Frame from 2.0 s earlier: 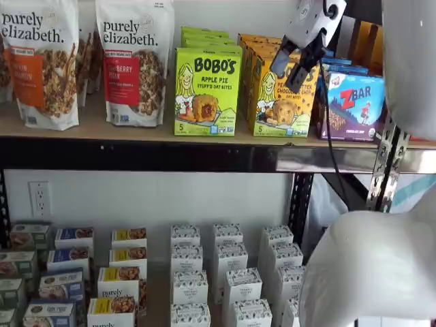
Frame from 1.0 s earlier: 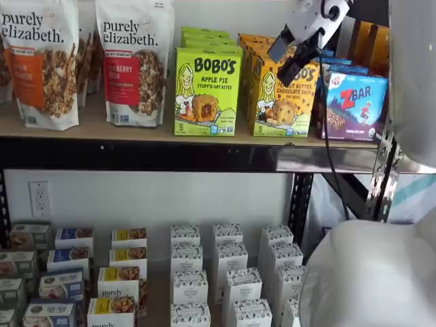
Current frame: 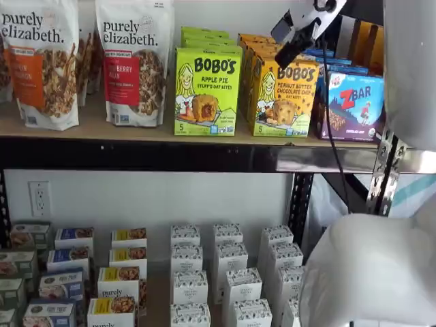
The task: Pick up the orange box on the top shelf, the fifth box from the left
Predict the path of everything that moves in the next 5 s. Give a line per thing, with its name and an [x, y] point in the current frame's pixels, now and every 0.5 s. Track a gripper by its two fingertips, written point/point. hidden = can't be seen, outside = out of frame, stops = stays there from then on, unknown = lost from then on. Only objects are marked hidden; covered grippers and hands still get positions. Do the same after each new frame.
robot gripper: [275, 38]/[280, 65] [271, 33]/[275, 61] [279, 34]/[284, 62] [285, 43]/[292, 71] [284, 45]/[290, 72] [285, 48]/[293, 76] [289, 53]/[300, 80] [292, 56]/[303, 83] [293, 59]/[304, 87] [294, 61]/[304, 91] [294, 62]/[305, 92]

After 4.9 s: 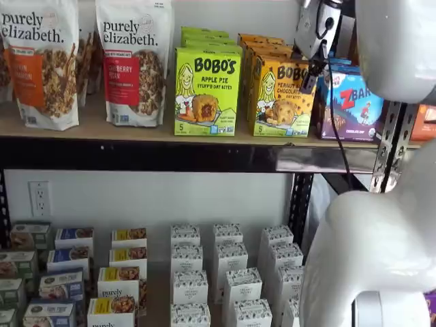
robot gripper: [294, 62]/[305, 92] [294, 63]/[305, 93] [295, 64]/[306, 95] [294, 64]/[304, 95] [294, 67]/[300, 95] [293, 67]/[300, 95] [292, 67]/[300, 95] [293, 67]/[300, 95] [293, 73]/[299, 95] [293, 78]/[297, 95] [294, 77]/[297, 94]

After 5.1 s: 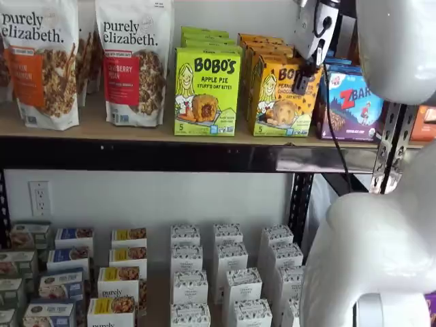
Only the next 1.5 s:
orange Bobo's oat bites box: [284, 96] [286, 97] [292, 104] [296, 117]
robot gripper: [294, 77]/[298, 93] [296, 76]/[300, 93] [302, 82]/[307, 99] [306, 94]/[311, 112]

